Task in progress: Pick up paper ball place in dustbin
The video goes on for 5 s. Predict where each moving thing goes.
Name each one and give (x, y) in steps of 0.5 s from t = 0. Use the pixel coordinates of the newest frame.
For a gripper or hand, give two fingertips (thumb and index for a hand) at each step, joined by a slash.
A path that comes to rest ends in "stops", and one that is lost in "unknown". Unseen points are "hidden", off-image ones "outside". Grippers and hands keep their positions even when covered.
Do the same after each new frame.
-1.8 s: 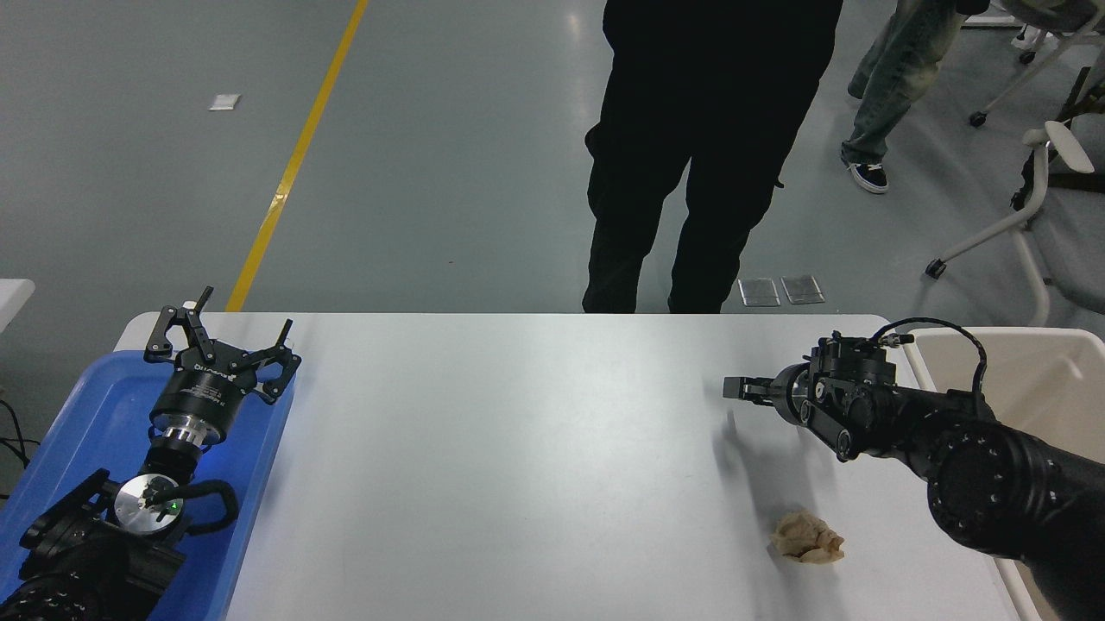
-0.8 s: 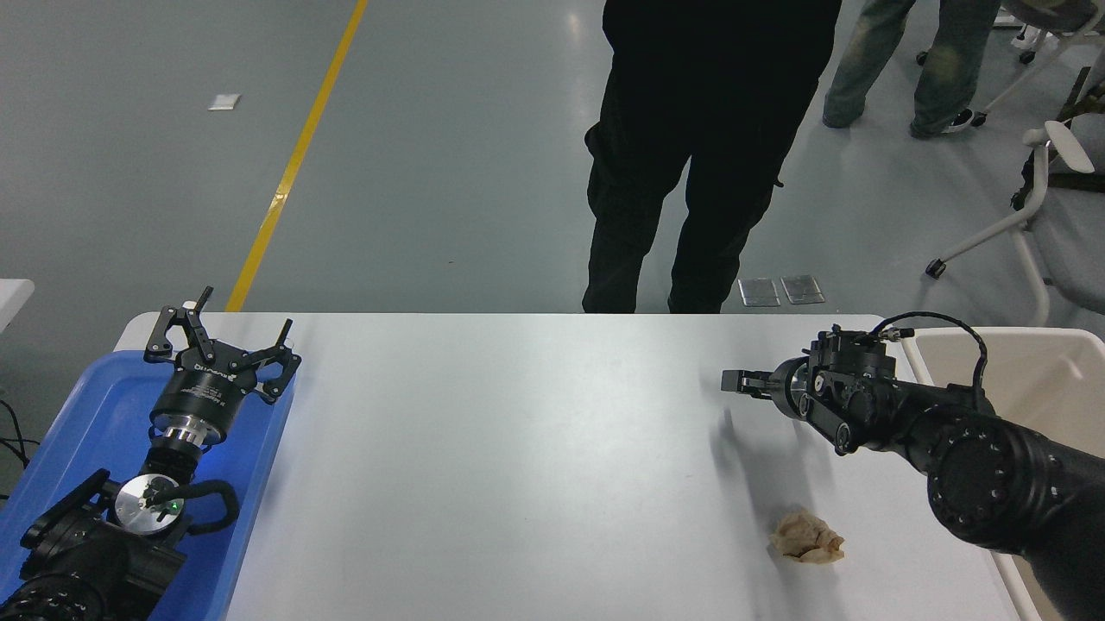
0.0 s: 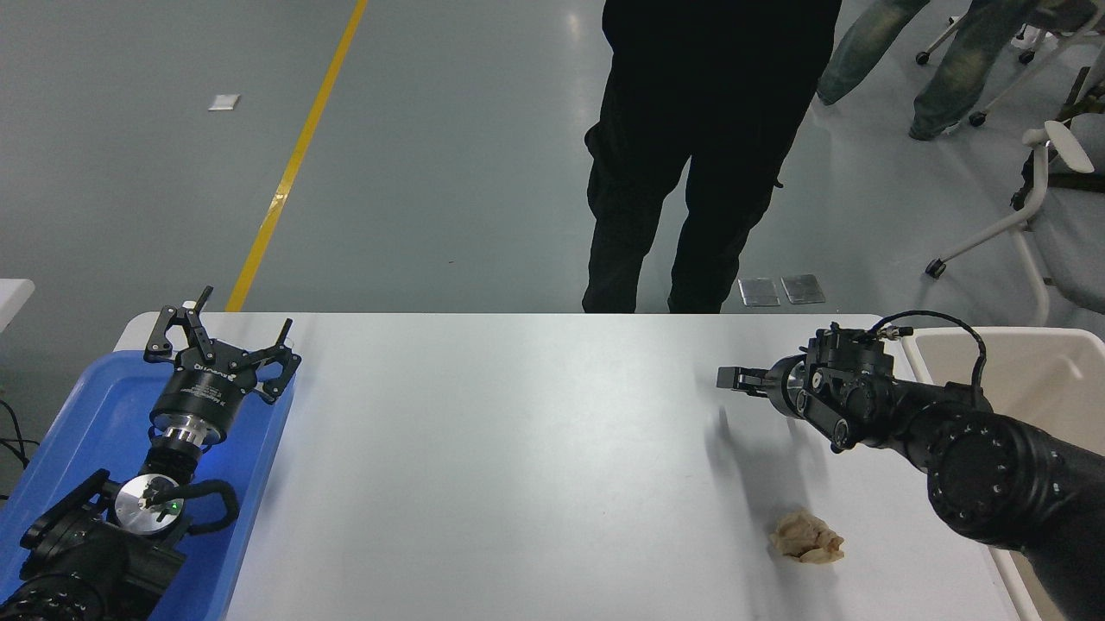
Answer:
crumpled brown paper ball: (806, 538) (806, 538) (806, 538) (806, 538) (806, 538) (806, 538) (806, 538) (809, 540) (815, 544) (825, 544) (835, 536)
robot's right gripper: (735, 379)/(796, 390) (669, 386)/(729, 398) (679, 394)/(751, 407) (744, 340)/(836, 352) (797, 275)/(899, 292) (810, 391)/(907, 407) (803, 503)/(882, 515) (789, 527)/(854, 535) (794, 538)/(850, 545) (816, 541)/(816, 541) (831, 523)/(831, 523)

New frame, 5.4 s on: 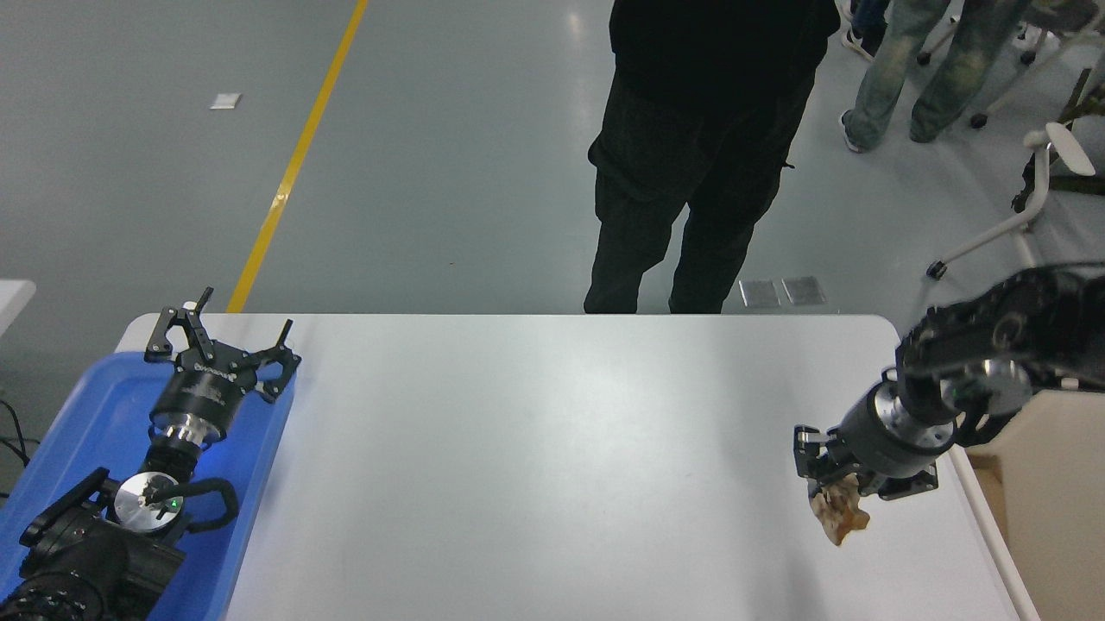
crumpled brown paper ball: (837, 507) (860, 374) (951, 332) (1047, 335) (1096, 417) (1098, 464) hidden hidden hidden hidden hidden
human hand on the left: outside outside outside outside outside outside outside (787, 29)/(779, 48) (816, 55)/(807, 73) (850, 85)/(839, 102) outside
human hand on the right: outside outside outside outside outside outside outside outside outside (1050, 240)/(1042, 251) (1024, 343)/(1026, 356)
robot's right gripper: (830, 495)/(830, 495) (835, 366)/(835, 366) (884, 312)/(884, 312) (1051, 308)/(1051, 308) (1101, 398)/(1101, 398) outside (1089, 436)/outside (1056, 410)/outside (1023, 321)/outside (970, 169)/(1065, 186) (835, 329)/(921, 342)

